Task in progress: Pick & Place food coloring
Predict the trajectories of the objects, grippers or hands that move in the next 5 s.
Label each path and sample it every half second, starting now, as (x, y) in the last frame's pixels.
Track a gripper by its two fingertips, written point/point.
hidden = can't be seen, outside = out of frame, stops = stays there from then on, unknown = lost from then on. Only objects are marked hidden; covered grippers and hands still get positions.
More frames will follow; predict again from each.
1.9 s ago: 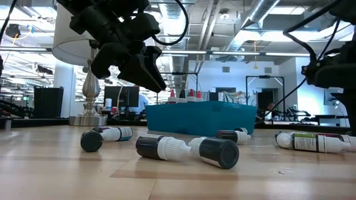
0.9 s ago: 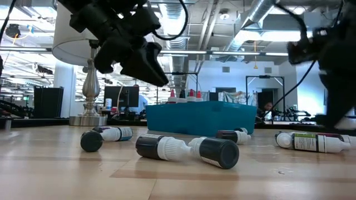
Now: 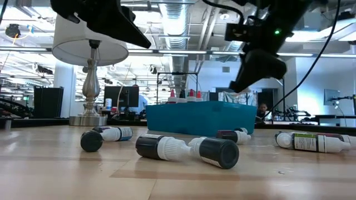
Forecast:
purple food coloring bottle: (103, 132) (103, 132) (103, 132) (103, 132) (103, 132) (103, 132) (103, 132) (103, 132) (97, 132) (88, 133) hidden
robot's left gripper: (150, 46)/(146, 45) (145, 57)/(143, 55) (146, 58)/(143, 57) (137, 68)/(135, 68) (122, 91)/(121, 90) (115, 91)/(114, 89) (117, 117)/(118, 118) (113, 128)/(114, 130) (107, 134)/(107, 137) (94, 130)/(89, 136) (88, 129)/(84, 135)
robot's right gripper: (235, 91)/(235, 89) (216, 95)/(215, 93) (208, 90)/(206, 90) (208, 90)/(206, 89) (222, 89)/(219, 87) (228, 77)/(225, 75) (230, 78)/(227, 76) (232, 79)/(229, 78) stops

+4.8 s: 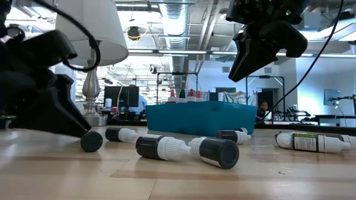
purple food coloring bottle: hidden hidden hidden (62, 134) hidden hidden hidden (161, 65) (173, 72) (198, 93) (196, 96)
robot's left gripper: (89, 129)/(85, 135) (85, 132)/(80, 139) (77, 140)/(71, 147) (75, 143)/(72, 146) (93, 118)/(91, 121) (138, 71)/(139, 72) (171, 67)/(171, 67) (176, 62)/(177, 62) (185, 65)/(185, 66) (210, 91)/(211, 92) (211, 97)/(212, 99)
robot's right gripper: (234, 81)/(231, 79) (234, 81)/(231, 79) (234, 81)/(231, 79) (234, 81)/(231, 79) (233, 80)/(230, 79) (231, 79)/(229, 77) (234, 77)/(231, 76) (236, 67)/(233, 68) (235, 35)/(231, 39) (238, 32)/(233, 36) (241, 33)/(236, 38)

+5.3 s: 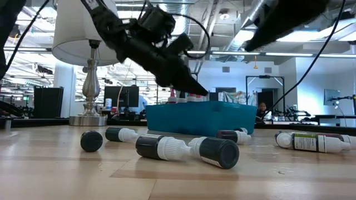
red food coloring bottle: (339, 141) (339, 141) (339, 141) (339, 141) (339, 141) (335, 140) (327, 139) stops
robot's left gripper: (206, 93)/(206, 94) (188, 75)/(182, 75) (178, 64)/(166, 62) (135, 5)/outside outside (94, 9)/(78, 14) (93, 13)/(77, 18) (93, 15)/(77, 20) stops
robot's right gripper: (254, 46)/(249, 50) (326, 41)/(316, 46) outside outside (351, 116)/(346, 114) (343, 140)/(339, 136) (336, 140)/(332, 136) (319, 147)/(318, 139) (319, 148)/(317, 142) stops

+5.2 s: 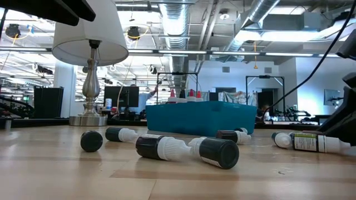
red food coloring bottle: (325, 138) (288, 104) (245, 77) (211, 89) (202, 93) (200, 95) (199, 96) hidden hidden hidden hidden
robot's left gripper: (92, 17)/(77, 22) (95, 16)/(83, 20) (99, 14)/(88, 17) (100, 13)/(92, 15) (111, 21)/(107, 23) (111, 24)/(108, 25) (107, 30)/(105, 32) (104, 67)/(100, 74) (118, 74)/(109, 76) (119, 93)/(109, 93) (125, 103)/(113, 104)
robot's right gripper: (317, 145)/(315, 140) (301, 109)/(300, 105) (240, 80)/(242, 78) (208, 93)/(210, 91) (200, 94)/(201, 94) (200, 94)/(200, 94) (198, 92)/(198, 92) (192, 78)/(189, 77) (204, 34)/(197, 36) outside outside

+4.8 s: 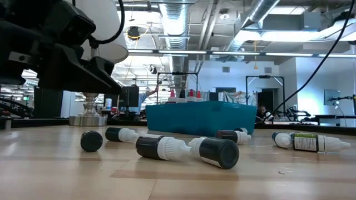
blue-label food coloring bottle: (122, 135) (122, 135) (122, 135) (127, 129) (131, 123) (136, 117) (175, 87) (192, 82) (197, 98) (197, 98) hidden
robot's left gripper: (121, 92)/(109, 92) (129, 117)/(117, 118) (139, 141)/(127, 143) (136, 147)/(125, 149) (135, 149)/(128, 151) (152, 121)/(149, 123) (183, 87)/(184, 88) (200, 83)/(201, 83) (205, 97)/(207, 97) stops

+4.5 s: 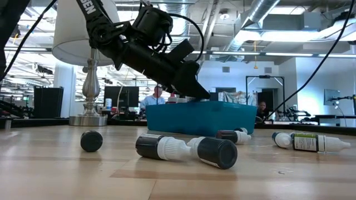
teal food coloring bottle: (281, 139) (281, 139) (281, 139) (281, 139) (281, 139) (281, 139) (280, 139) (278, 139) (273, 139) (268, 138) (265, 138)
green-label food coloring bottle: (319, 143) (319, 143) (319, 143) (319, 143) (319, 143) (319, 143) (315, 142) (312, 142) (324, 142) (341, 143) (350, 144)
robot's left gripper: (205, 96)/(208, 97) (204, 95)/(208, 96) (192, 64)/(193, 64) (154, 65)/(149, 64) (122, 53)/(108, 51) (119, 52)/(105, 51) (118, 53)/(105, 51) (117, 56)/(104, 54) (117, 57)/(104, 55) (117, 58)/(103, 57) (116, 59)/(102, 58)
robot's right gripper: outside outside outside (259, 19)/(246, 25) (259, 68)/(252, 69) (292, 85)/(281, 90) (299, 114)/(286, 114) (300, 135)/(288, 133) (304, 147)/(293, 143) (311, 153)/(299, 148) (319, 132)/(304, 128)

